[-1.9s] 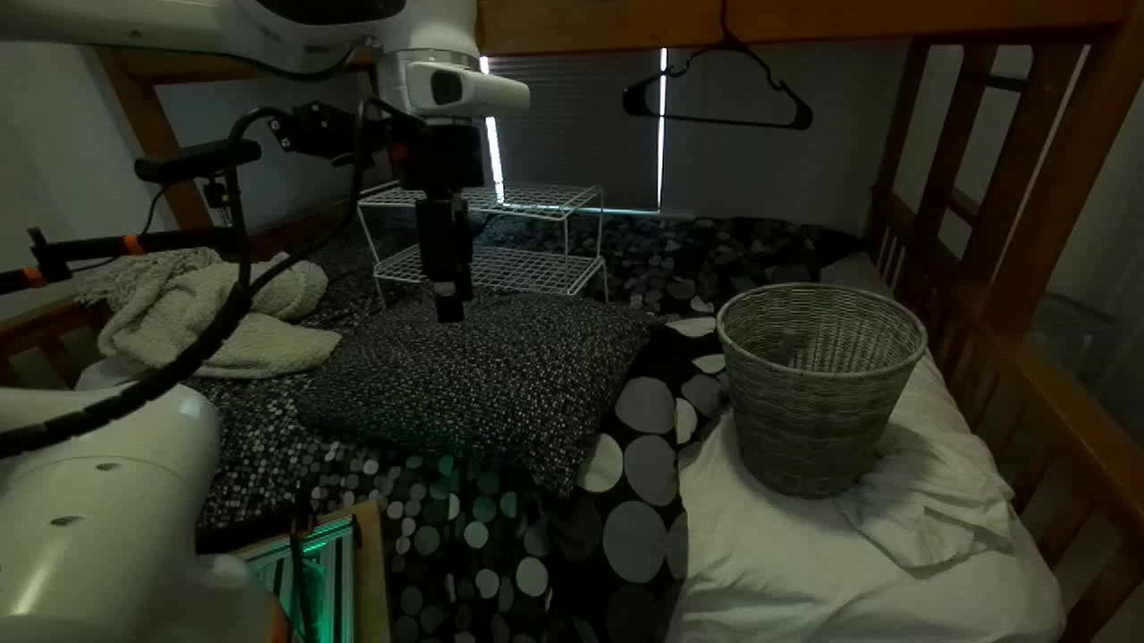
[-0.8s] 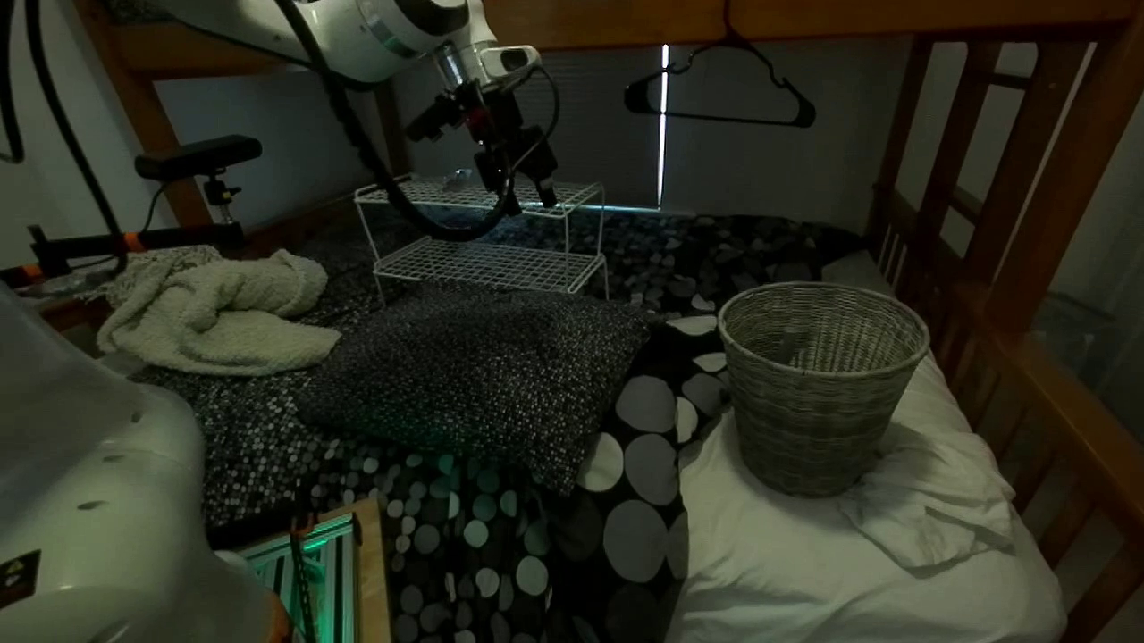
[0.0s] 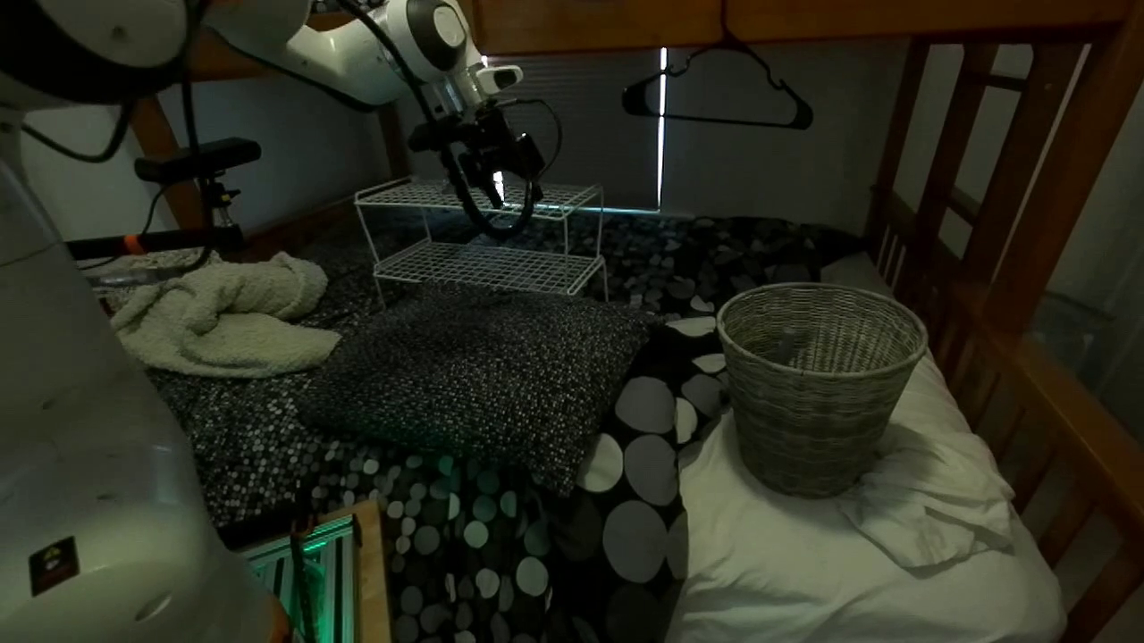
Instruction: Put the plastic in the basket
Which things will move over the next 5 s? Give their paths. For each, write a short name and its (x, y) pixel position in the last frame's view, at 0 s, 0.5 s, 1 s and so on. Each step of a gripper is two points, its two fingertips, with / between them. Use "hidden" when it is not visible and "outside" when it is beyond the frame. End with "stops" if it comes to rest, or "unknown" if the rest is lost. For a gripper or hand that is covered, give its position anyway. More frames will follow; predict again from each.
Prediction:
gripper: (542, 199)/(504, 206) (505, 192)/(465, 199) (505, 189)/(466, 197) (462, 163)/(426, 177) (473, 157)/(438, 171) (467, 163)/(432, 173) (473, 173)/(454, 178) (456, 178)/(455, 178) (465, 174)/(445, 178) (476, 176)/(441, 182) (467, 188)/(451, 190)

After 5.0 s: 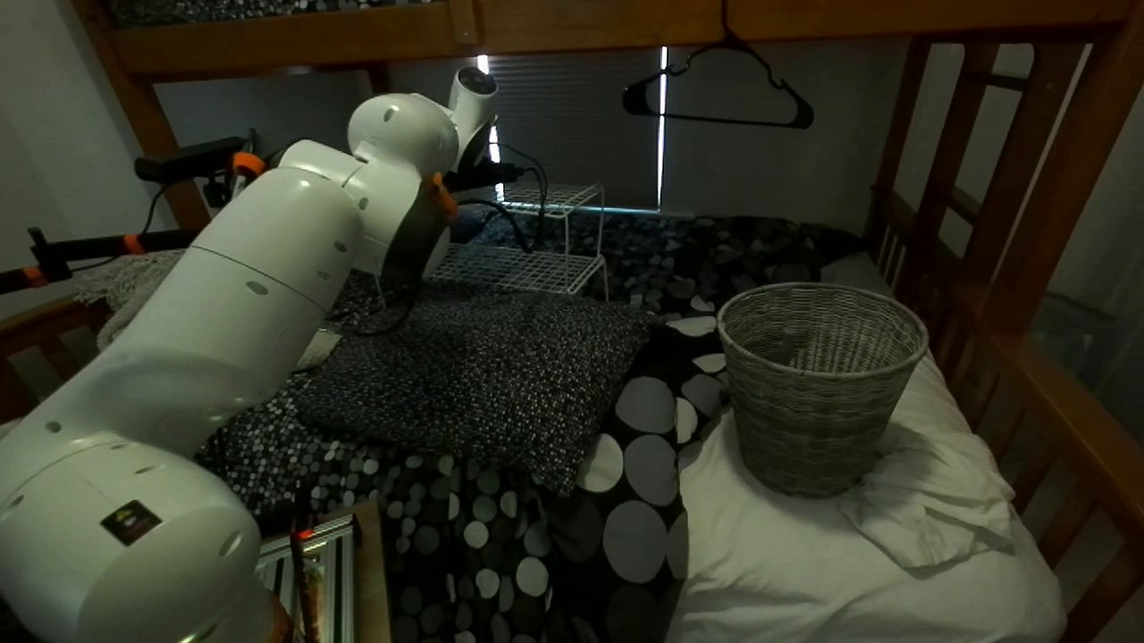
clear plastic bag: hidden hidden hidden hidden (481, 159) (509, 142) (522, 164) (527, 170) (549, 191) (578, 212) (607, 217)
gripper: (467, 188)/(451, 190) (454, 185)/(454, 185) (474, 167)/(474, 167) (478, 168)/(478, 168) (470, 168)/(470, 168) (496, 162)/(495, 162) (505, 177)/(505, 177) (489, 189)/(489, 189) (518, 202)/(518, 202) (535, 225)/(535, 225) (566, 230)/(566, 230)

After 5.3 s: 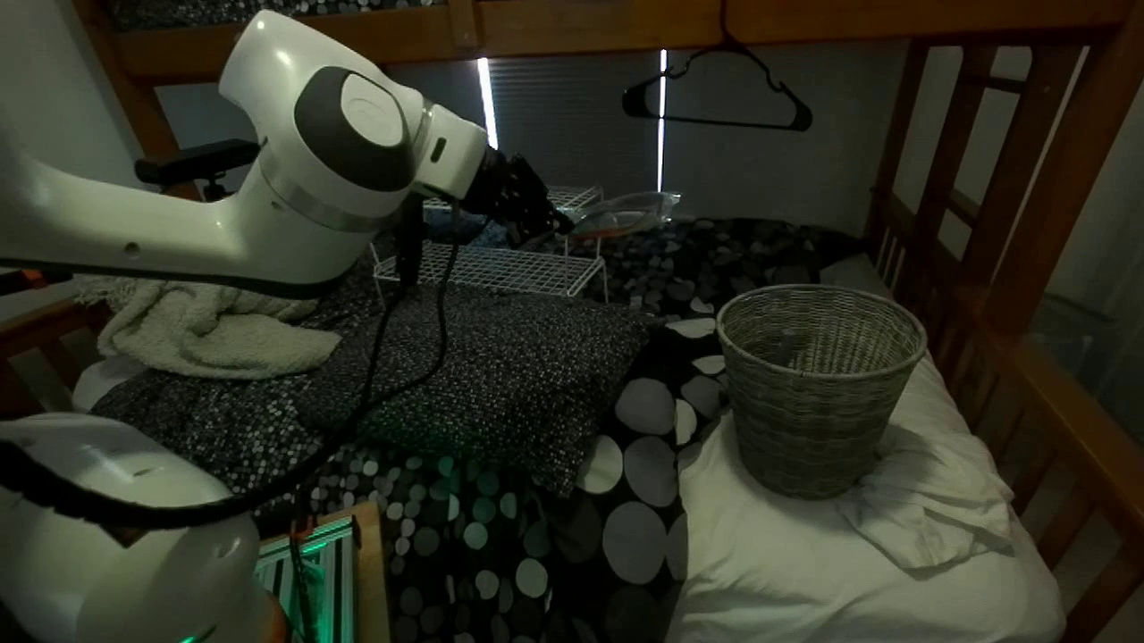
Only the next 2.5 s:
clear plastic bag: (622, 216) (706, 186) (732, 144) (764, 162) (849, 185) hidden
gripper: (570, 226)/(570, 226) (650, 198)/(650, 197) (669, 156)/(668, 156) (700, 169)/(700, 168) (790, 174)/(790, 172) (808, 194)/(804, 163)

